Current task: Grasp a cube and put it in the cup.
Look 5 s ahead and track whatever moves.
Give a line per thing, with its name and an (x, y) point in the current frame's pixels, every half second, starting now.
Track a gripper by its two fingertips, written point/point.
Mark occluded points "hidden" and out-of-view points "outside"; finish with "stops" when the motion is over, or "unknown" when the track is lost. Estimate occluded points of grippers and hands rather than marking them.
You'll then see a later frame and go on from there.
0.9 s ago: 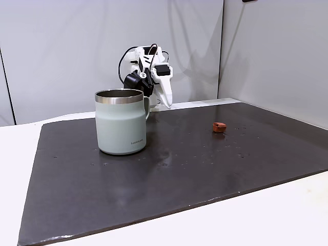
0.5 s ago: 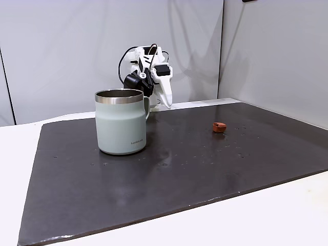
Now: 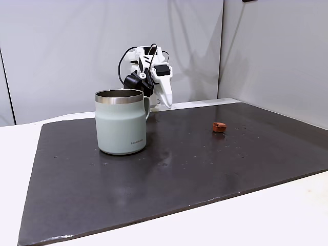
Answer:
gripper: (170, 109)/(170, 109) (180, 90)/(180, 90) (195, 77)/(195, 77) (213, 74)/(213, 74) (224, 80)/(224, 80) (216, 102)/(216, 102) (220, 110)/(220, 110) (219, 112)/(220, 113) (217, 115)/(224, 121) (216, 123)/(224, 131) (219, 127)/(228, 135)

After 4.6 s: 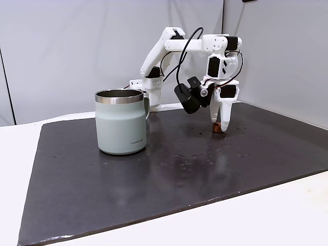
small red-orange cube: (219, 127) (219, 126) (218, 124) (217, 123) (220, 86) (211, 62) (174, 52) (131, 68) (123, 88) hidden hidden
gripper: (217, 123)/(225, 131) (219, 128)/(228, 136) (218, 127)/(222, 131) (219, 124)/(222, 127) (224, 89)/(228, 89) (216, 65)/(219, 63) (175, 60)/(176, 56) (134, 75)/(133, 73) (126, 93)/(124, 93) (119, 94)/(112, 94) (119, 93)/(112, 93)

